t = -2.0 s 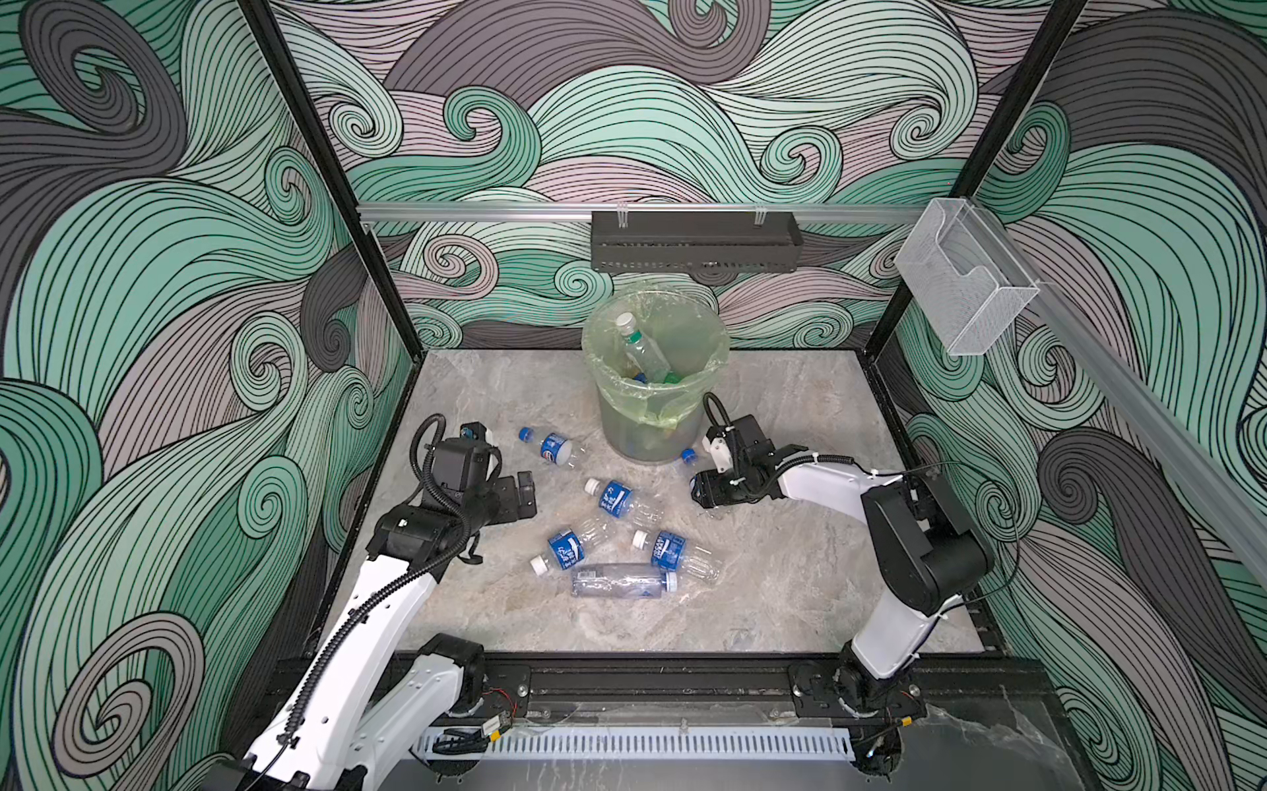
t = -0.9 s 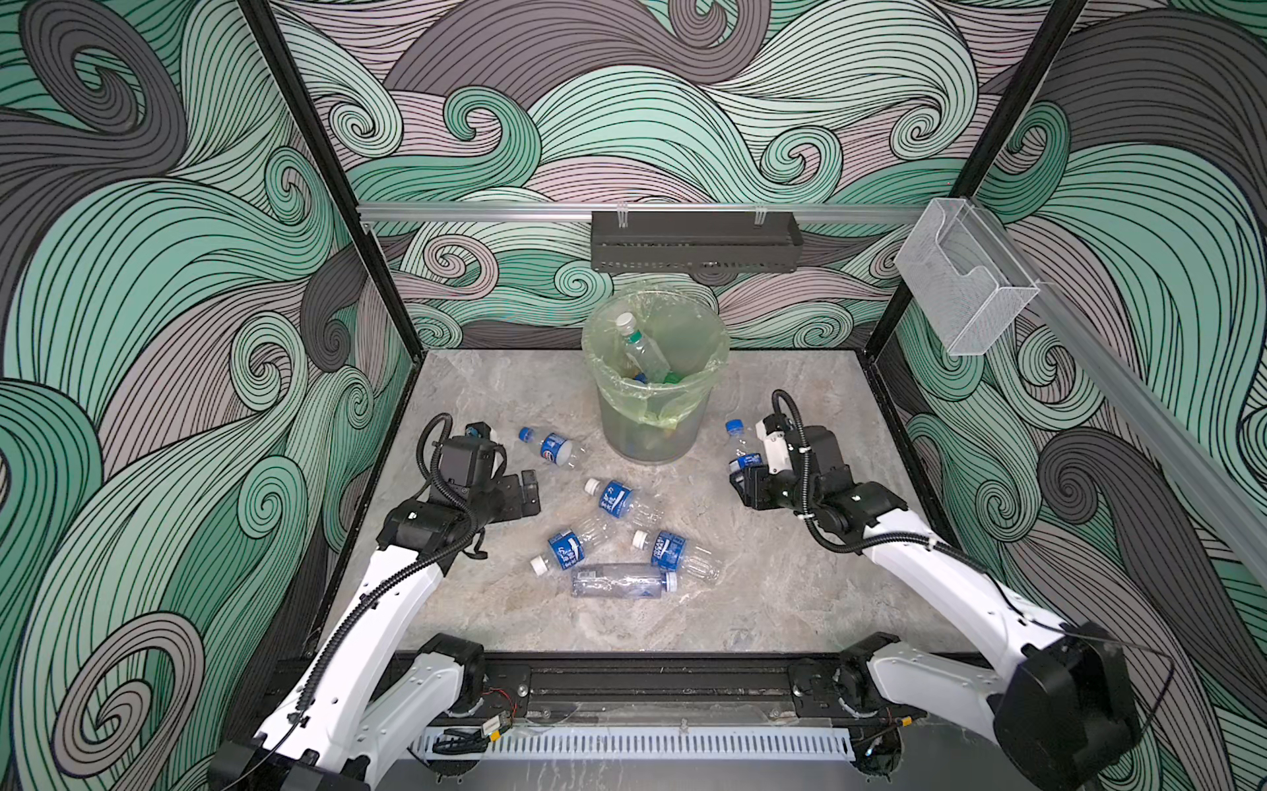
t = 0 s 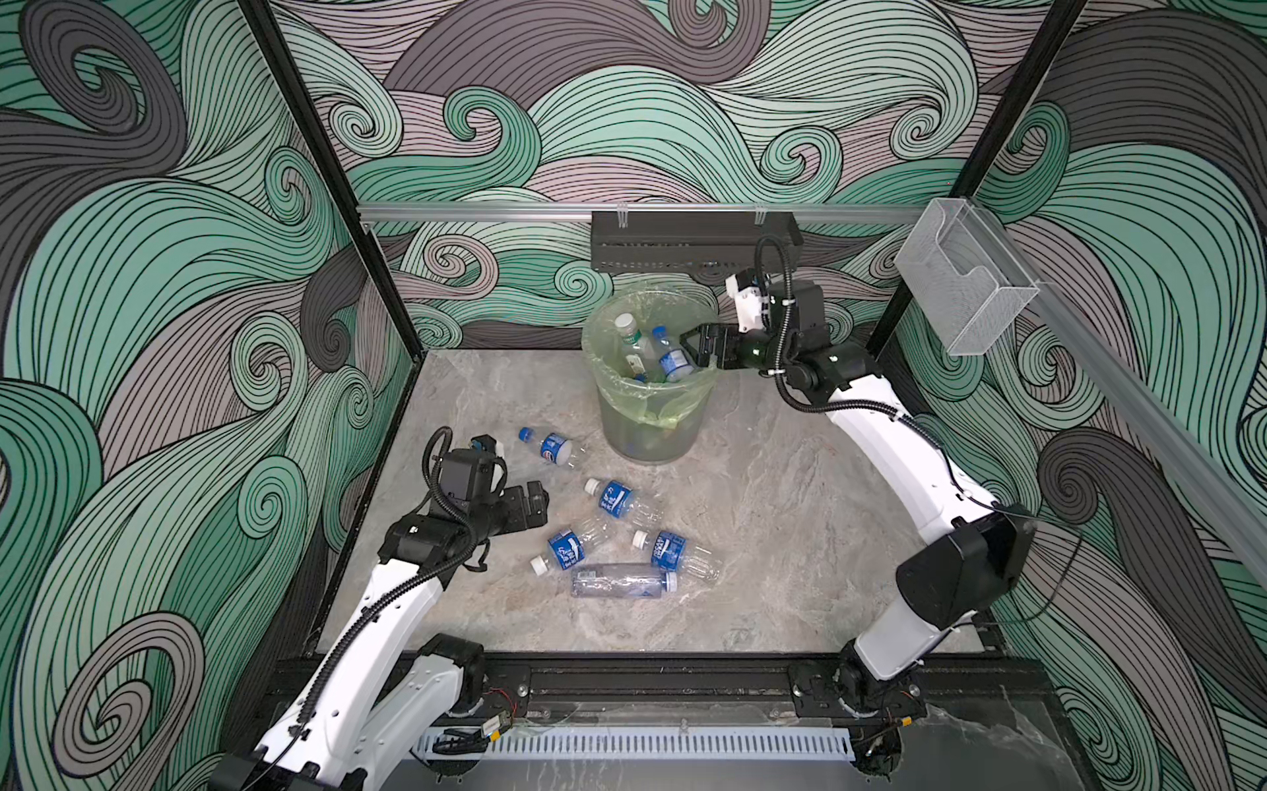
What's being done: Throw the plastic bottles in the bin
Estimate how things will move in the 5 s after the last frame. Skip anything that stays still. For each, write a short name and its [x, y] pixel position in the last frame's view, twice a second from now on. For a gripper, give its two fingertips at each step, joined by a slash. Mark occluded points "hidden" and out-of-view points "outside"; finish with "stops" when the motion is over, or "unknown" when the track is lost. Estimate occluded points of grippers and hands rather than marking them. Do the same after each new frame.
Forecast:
white-capped blue-label bottle: [574, 546] [574, 546] [574, 546] [574, 546] [575, 549] [576, 556] [563, 539] [563, 480] [633, 297] [652, 352] [659, 374]
robot's left gripper: [498, 503]/[547, 495] [518, 506]/[565, 506] [545, 508]/[586, 529] [569, 517]/[606, 538] [575, 524]/[608, 539] [573, 536]/[599, 544] [554, 518]/[580, 524] [542, 486]/[570, 489] [604, 262]/[659, 271] [555, 367]/[610, 375] [485, 464]/[540, 460]
robot's right gripper: [683, 338]/[725, 337] [745, 416]/[791, 412] [751, 450]/[796, 454] [753, 450]/[797, 455] [757, 451]/[801, 457] [759, 453]/[803, 461] [759, 454]/[803, 462] [756, 460]/[800, 467] [743, 468]/[787, 473] [723, 489]/[764, 480] [688, 519]/[720, 503]

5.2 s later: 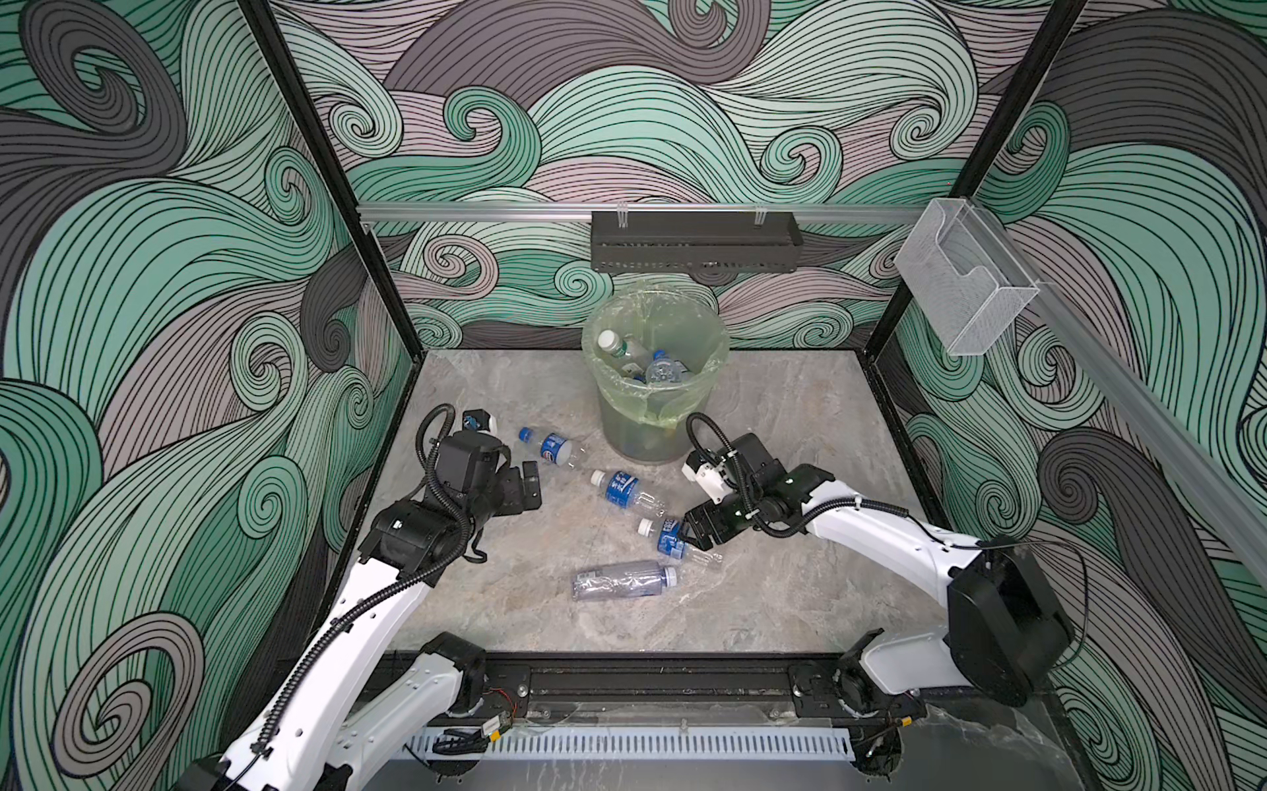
white-capped blue-label bottle: [683, 542] [684, 537] [702, 525] [711, 476] [691, 375] [669, 352] stops
robot's left gripper: [480, 477]/[535, 471] [482, 483]/[536, 478] [484, 481]/[538, 475] [489, 487]/[541, 482] [489, 487]/[541, 482] [496, 483]/[547, 482] [545, 494]/[590, 510] [601, 522]/[633, 561] [615, 557]/[641, 599] [620, 574]/[637, 601] [616, 561]/[633, 582]
robot's right gripper: [679, 536]/[710, 519] [675, 558]/[700, 540] [689, 550]/[712, 538] [719, 512]/[743, 507] [707, 413]/[729, 406] [670, 327]/[716, 311] [726, 422]/[774, 405] [746, 446]/[792, 445] [748, 455]/[792, 458] stops

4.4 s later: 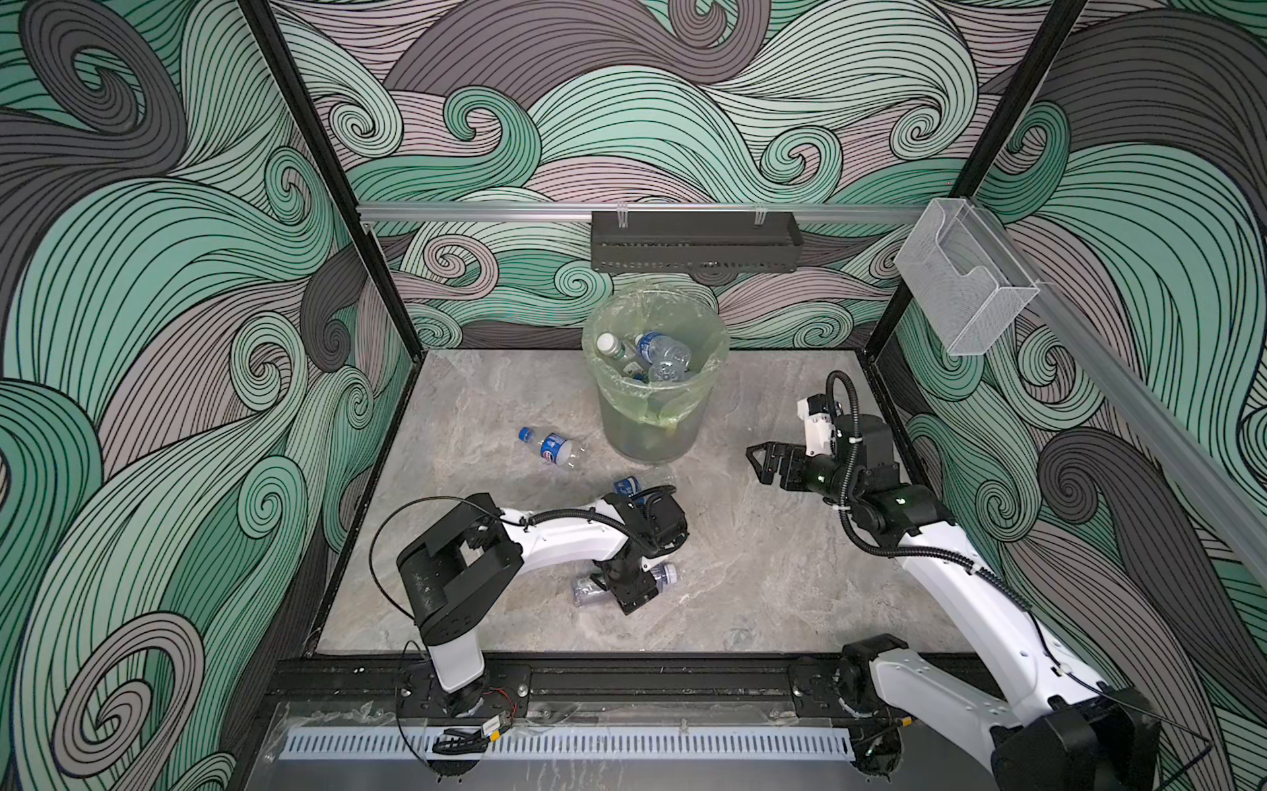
clear unlabelled bottle: [622, 583] [608, 566] [585, 545] [577, 505] [616, 443] [654, 380] [661, 368] stops
robot's left gripper: [616, 571]/[636, 603] [619, 568]/[634, 590] [578, 517]/[603, 527] [550, 492]/[577, 495] [575, 305]/[627, 303] [549, 363]/[601, 361] [484, 448]/[537, 438] [457, 490]/[509, 472] [450, 495]/[503, 475] stops
robot's right gripper: [748, 451]/[792, 455] [748, 452]/[792, 456] [747, 454]/[790, 458] [744, 456]/[786, 460] [742, 463]/[784, 468] [739, 469]/[782, 473] [686, 495]/[720, 471] [637, 519]/[655, 479] [625, 517]/[638, 476] [631, 521]/[643, 484] [637, 526]/[651, 499]

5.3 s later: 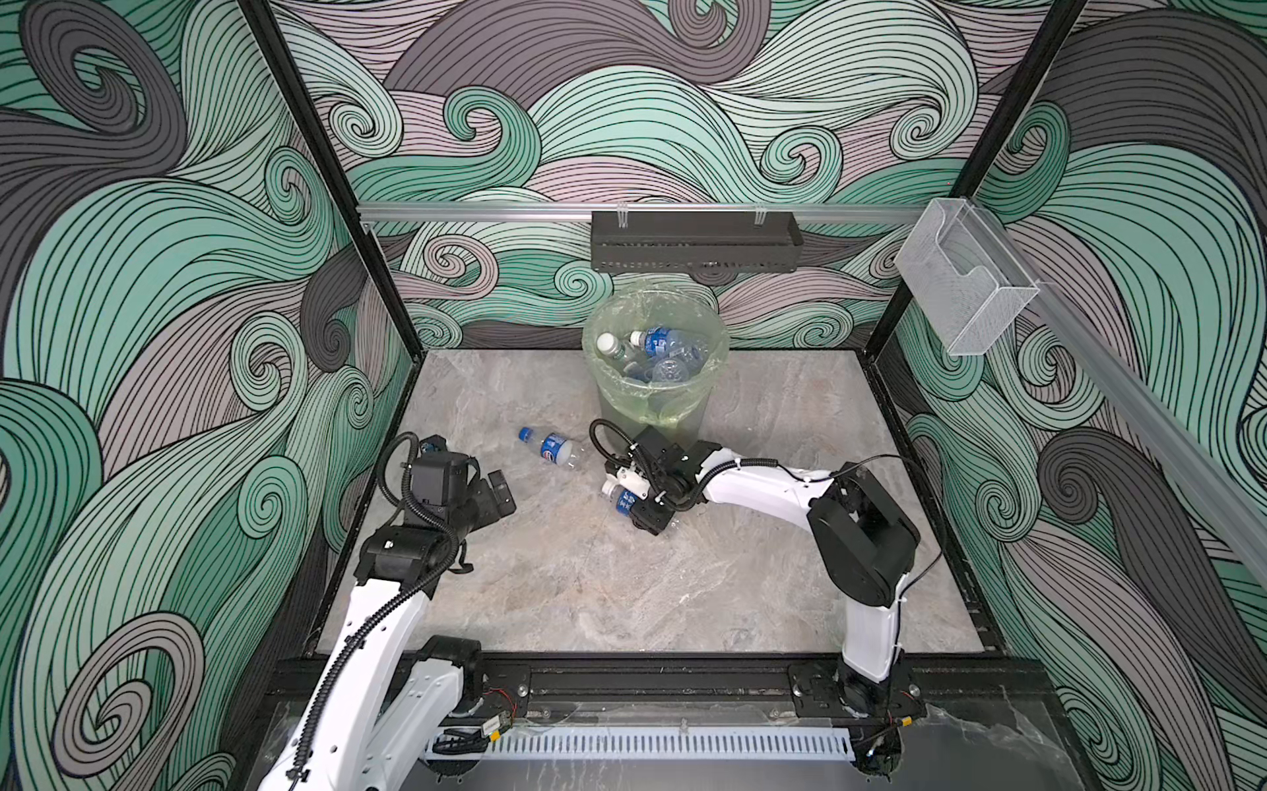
white-capped blue-label bottle: [636, 506] [685, 491] [734, 471] [680, 321] [641, 330] stops
blue-capped Pepsi bottle: [556, 449] [556, 449] [556, 449] [556, 449] [556, 449] [556, 449] [556, 449] [556, 449] [545, 460] [535, 464] [528, 458]
robot's left gripper: [452, 504]/[503, 483] [460, 502]/[509, 482] [467, 501]/[514, 480] [473, 501]/[519, 479] [480, 500]/[525, 478] [497, 475]/[538, 451] [513, 474]/[547, 443] [527, 458]/[557, 428] [533, 468]/[560, 443] [530, 477]/[548, 465] [517, 470]/[537, 463]
robot's right gripper: [637, 525]/[653, 502] [666, 518]/[686, 499] [718, 486]/[742, 477] [668, 306]/[705, 294] [665, 353]/[705, 341] [706, 402]/[750, 386] [726, 458]/[771, 444] [727, 460]/[773, 447] stops

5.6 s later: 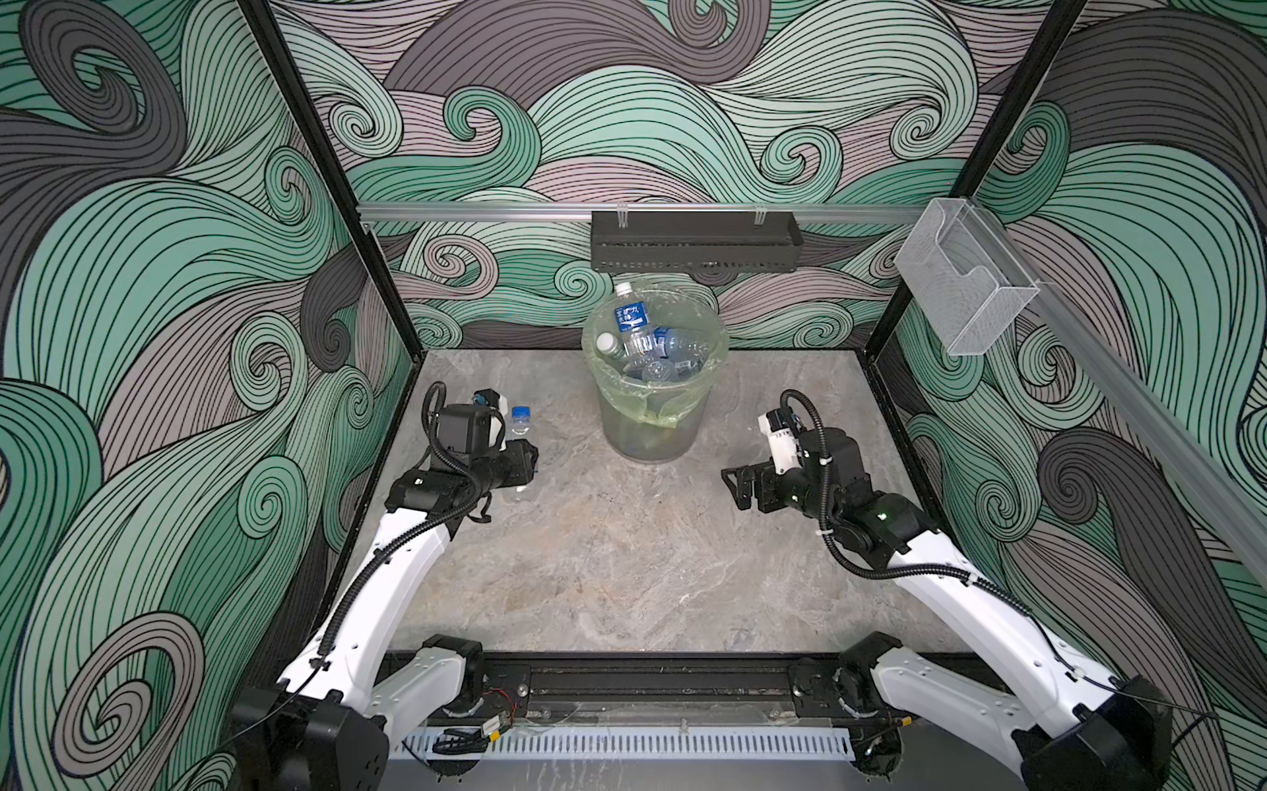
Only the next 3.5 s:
blue-capped Pepsi bottle: [519, 451] [626, 285] [655, 356] stops
robot's left gripper: [515, 453]/[537, 451] [594, 268]/[635, 267] [551, 378]/[595, 377] [479, 457]/[529, 450] [464, 457]/[511, 452] [472, 456]/[519, 453] [481, 451]/[528, 452] [459, 451]/[505, 449]
robot's right gripper: [724, 473]/[769, 462] [724, 470]/[770, 459] [729, 473]/[775, 463] [764, 441]/[814, 445] [809, 455]/[862, 468] [802, 452]/[853, 460] stops

